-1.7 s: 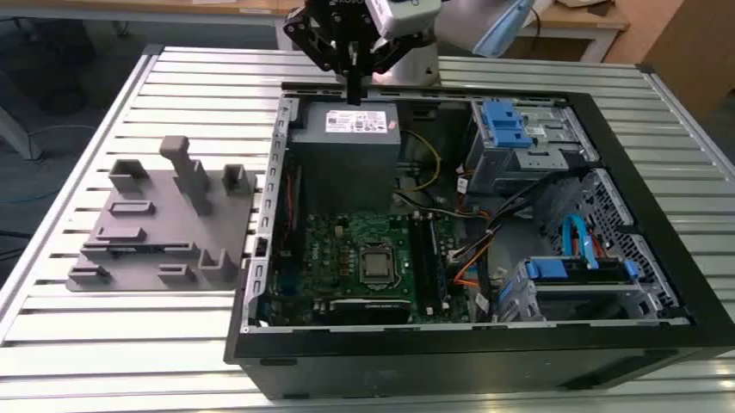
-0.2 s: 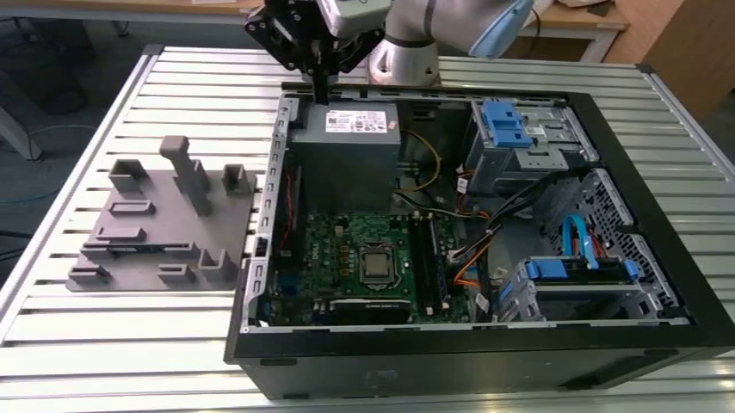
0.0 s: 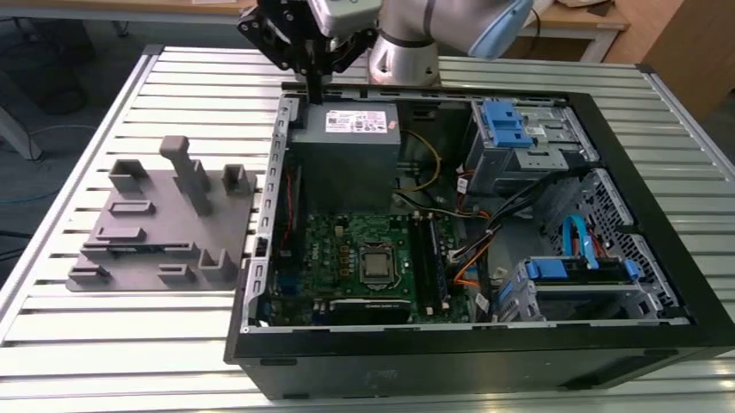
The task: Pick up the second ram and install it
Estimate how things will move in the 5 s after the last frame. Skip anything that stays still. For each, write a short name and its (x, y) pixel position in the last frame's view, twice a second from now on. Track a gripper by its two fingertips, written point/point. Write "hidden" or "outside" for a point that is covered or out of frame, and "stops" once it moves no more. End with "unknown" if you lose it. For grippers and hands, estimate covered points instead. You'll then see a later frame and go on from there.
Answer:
gripper: (317, 102)/(317, 102) (300, 101)/(300, 101) (285, 101)/(285, 101) (274, 101)/(273, 101) (265, 102)/(264, 102) (258, 102)/(258, 102) (252, 102)/(251, 102) (244, 102)/(244, 102) (234, 105)/(234, 105) (225, 109)/(224, 109) (219, 112)/(219, 112)

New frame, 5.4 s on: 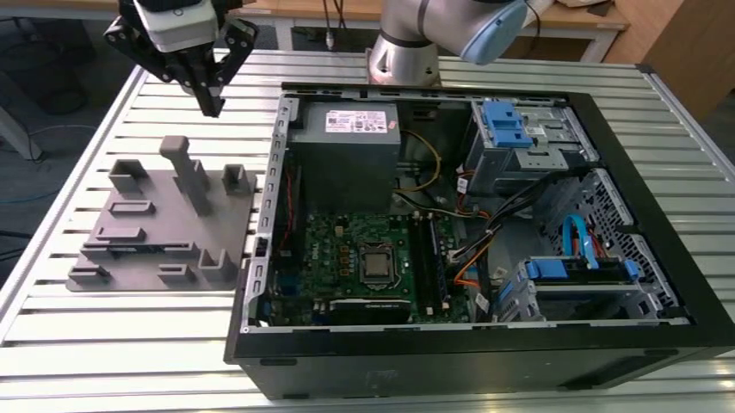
gripper: (216, 114)/(215, 114) (211, 116)/(211, 116) (206, 119)/(205, 119) (203, 124)/(202, 124) (199, 127)/(199, 127) (194, 132)/(194, 132) (186, 141)/(185, 141) (171, 148)/(170, 148) (152, 153)/(151, 153) (147, 159)/(146, 159) (143, 164)/(142, 164)

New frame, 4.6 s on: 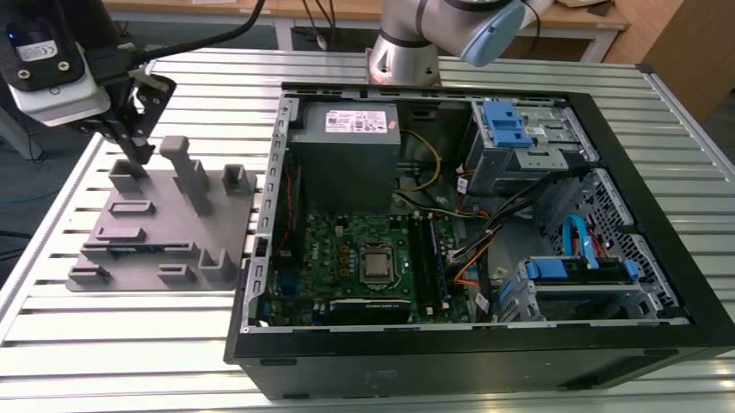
gripper: (146, 161)/(146, 161) (141, 165)/(141, 165) (137, 170)/(137, 170) (137, 177)/(137, 177) (135, 182)/(134, 182) (131, 187)/(130, 187) (127, 192)/(126, 192) (123, 195)/(123, 195) (120, 198)/(120, 198) (118, 201)/(117, 201) (117, 204)/(117, 204)

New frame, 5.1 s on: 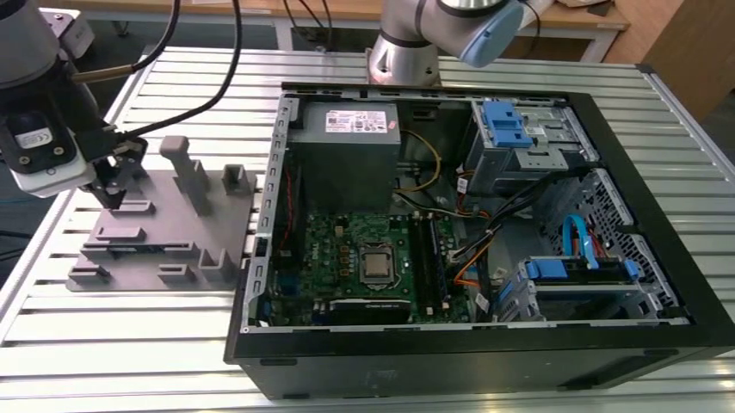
gripper: (117, 205)/(117, 205) (115, 208)/(115, 208) (114, 211)/(114, 211) (113, 213)/(112, 213) (114, 217)/(113, 217) (114, 221)/(113, 220) (114, 225)/(113, 225) (115, 229)/(114, 229) (118, 234)/(117, 234) (122, 237)/(121, 237) (128, 237)/(128, 237)

